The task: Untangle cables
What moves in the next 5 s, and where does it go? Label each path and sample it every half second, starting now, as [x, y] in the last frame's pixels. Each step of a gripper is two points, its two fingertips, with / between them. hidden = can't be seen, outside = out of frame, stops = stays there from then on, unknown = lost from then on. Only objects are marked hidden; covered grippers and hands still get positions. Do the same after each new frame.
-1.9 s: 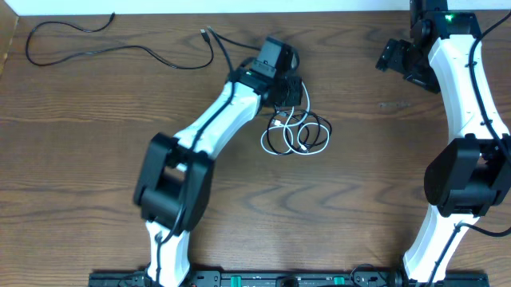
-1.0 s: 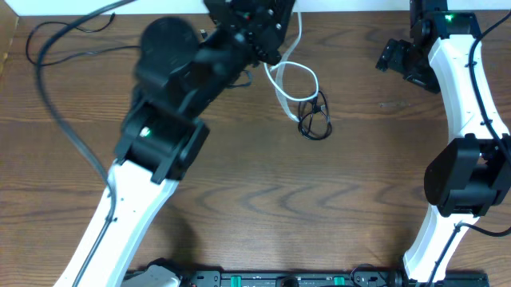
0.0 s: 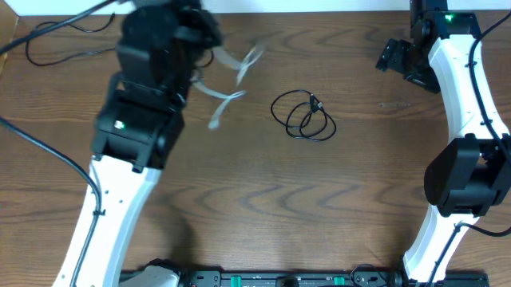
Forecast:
white cable: [221, 80] [148, 88] [145, 96] [126, 120] [96, 123] [75, 146] [77, 146] [81, 146] [88, 144] [91, 139] [73, 125]
robot's left gripper: outside [108, 30]/[109, 29] [89, 40]/[89, 38] [79, 60]/[79, 59] [36, 94]/[37, 93] outside/[3, 119] [19, 151]/[34, 121] [60, 169]/[75, 136] [77, 172]/[87, 151] [74, 151]/[74, 150] [22, 102]/[22, 100]

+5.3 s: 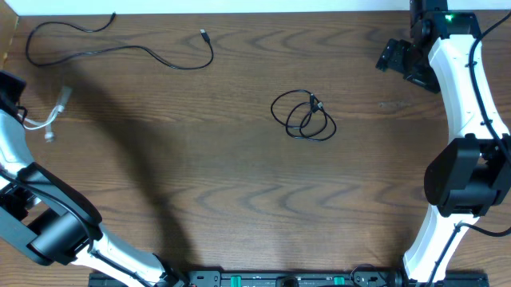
white cable: [42, 116] [46, 101] stops
coiled black cable: [304, 116] [304, 116] [304, 116] [304, 116] [304, 116] [304, 116] [304, 116] [304, 119] [304, 126] [298, 134] [270, 129]
robot's left gripper: outside/[9, 78] [13, 109]/[23, 91] [25, 116]/[34, 99] [53, 105]/[62, 81] [177, 84]/[190, 64] [254, 119]/[281, 115] [272, 133]/[297, 132] [274, 137]/[294, 136] [273, 140]/[287, 140] [278, 142]/[279, 142] [265, 96]/[266, 95]

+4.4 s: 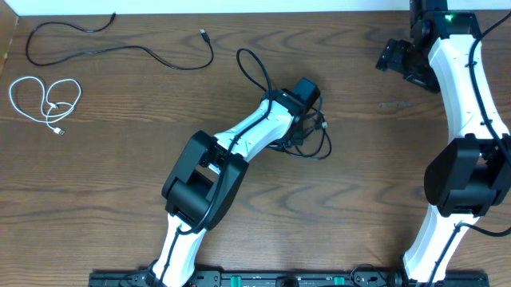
coiled black cable: [303, 135] [275, 130] [248, 125] [261, 153] [261, 153] [261, 153] [261, 153] [271, 143] [292, 127] [296, 121] [284, 124]
robot's left gripper: [278, 142]/[280, 142] [267, 111]/[268, 110] [277, 58]/[279, 58] [267, 106]/[282, 105] [265, 150]/[289, 154] [277, 146]/[297, 150] [280, 147]/[293, 150] [285, 151]/[286, 151] [306, 96]/[308, 97] [292, 73]/[294, 73] [287, 68]/[289, 68]

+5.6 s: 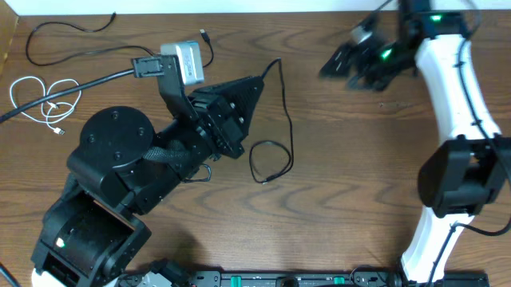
coiled black cable: [275, 136] [263, 163] [248, 180] [248, 180] [247, 179] [245, 175] [236, 175] [228, 179] stops
robot's left gripper: [256, 78]/[258, 78] [208, 71]/[210, 71] [194, 85]/[196, 85] [190, 107]/[209, 100] [137, 120]/[159, 100] [122, 137]/[142, 115] [134, 140]/[154, 118] [164, 137]/[183, 116] [173, 135]/[192, 117] [194, 140]/[218, 137] [202, 148]/[220, 135]
robot's right gripper: [316, 79]/[340, 88] [268, 134]/[273, 117] [261, 133]/[270, 111] [262, 141]/[288, 127] [262, 150]/[284, 137] [261, 150]/[268, 145] [257, 150]/[257, 150] [226, 130]/[226, 130] [251, 124]/[285, 114] [300, 105]/[339, 102] [317, 96]/[357, 96]

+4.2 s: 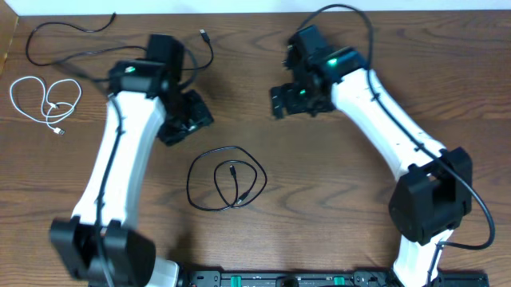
robot's left gripper: [185, 137]/[207, 124] [197, 138]/[220, 135] [204, 161]/[217, 144] [214, 156]/[222, 136] [218, 156]/[228, 137] [213, 162]/[226, 143] [218, 160]/[229, 140] [215, 153]/[227, 133] [213, 152]/[227, 131] [213, 157]/[227, 137] [216, 154]/[225, 141]
robot's right gripper: [277, 110]/[314, 105] [315, 98]/[354, 97] [315, 97]/[355, 97] [322, 90]/[362, 90] [345, 84]/[386, 87] [358, 82]/[399, 87] stops

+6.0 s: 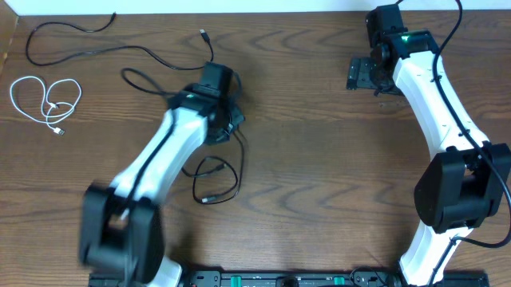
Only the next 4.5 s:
coiled black cable: [215, 167] [216, 165] [216, 165] [216, 165] [216, 165] [212, 168] [207, 172] [202, 175] stops
robot's left gripper: [229, 125]/[230, 124] [228, 118]/[230, 117] [176, 147]/[197, 123] [130, 179]/[143, 147] [127, 183]/[140, 151] [127, 183]/[140, 151] [129, 184]/[142, 152] [154, 166]/[173, 137] [166, 162]/[181, 141] [198, 155]/[211, 138]
robot's right gripper: [358, 82]/[399, 87] [358, 82]/[399, 87] [317, 83]/[351, 91] [236, 138]/[267, 128] [239, 150]/[254, 144] [238, 148]/[245, 144] [237, 147]/[237, 147] [215, 151]/[215, 151] [231, 151]/[240, 149] [234, 148]/[266, 142]

